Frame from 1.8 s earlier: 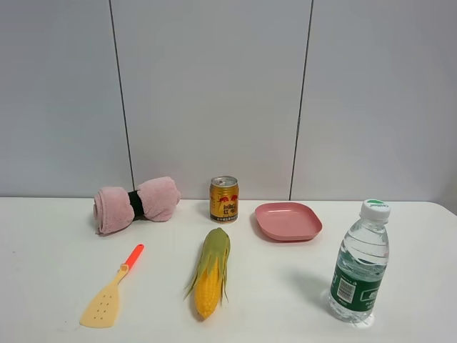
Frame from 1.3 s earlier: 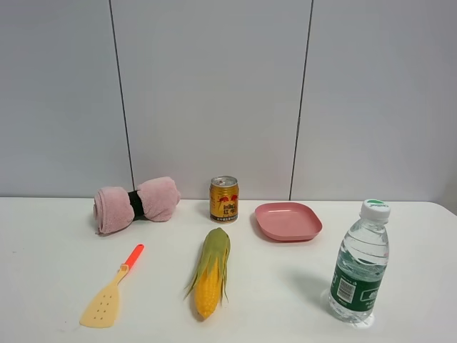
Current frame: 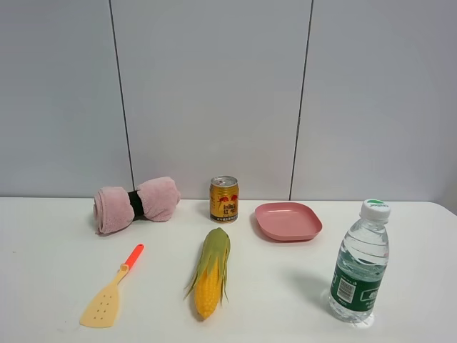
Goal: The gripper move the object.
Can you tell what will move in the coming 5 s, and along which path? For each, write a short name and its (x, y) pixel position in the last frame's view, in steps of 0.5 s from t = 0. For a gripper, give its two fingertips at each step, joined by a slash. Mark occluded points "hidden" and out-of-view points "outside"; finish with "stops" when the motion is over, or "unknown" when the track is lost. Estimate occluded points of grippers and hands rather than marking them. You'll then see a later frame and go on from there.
yellow spatula with orange handle: (110, 290) (110, 290) (110, 290) (110, 290) (110, 290) (110, 290) (110, 290) (110, 290) (110, 290) (103, 277) (100, 261)
black robot gripper: outside outside (29, 177)/(104, 161) (50, 218)/(120, 209) (65, 252)/(131, 251) (75, 268)/(138, 273) (85, 282)/(146, 292) (84, 288)/(145, 294) (89, 288)/(136, 293) (97, 273)/(124, 276) (109, 254)/(116, 256)

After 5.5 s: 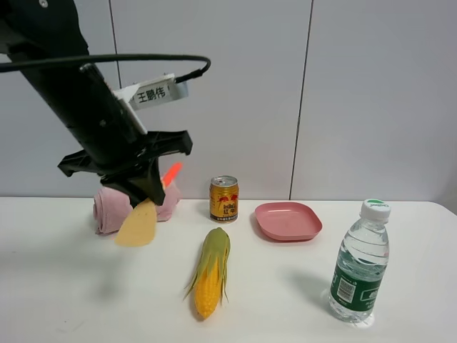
yellow spatula with orange handle: (146, 209) (220, 222) (263, 237) (272, 269) (275, 286) (275, 292) stops
black robot gripper: (153, 202)/(160, 204) (224, 216)/(231, 216) (264, 232)/(272, 231) (270, 265)/(280, 264) (271, 282)/(282, 280) (266, 283)/(287, 279) (251, 277)/(297, 268) (238, 249)/(303, 237) outside outside outside

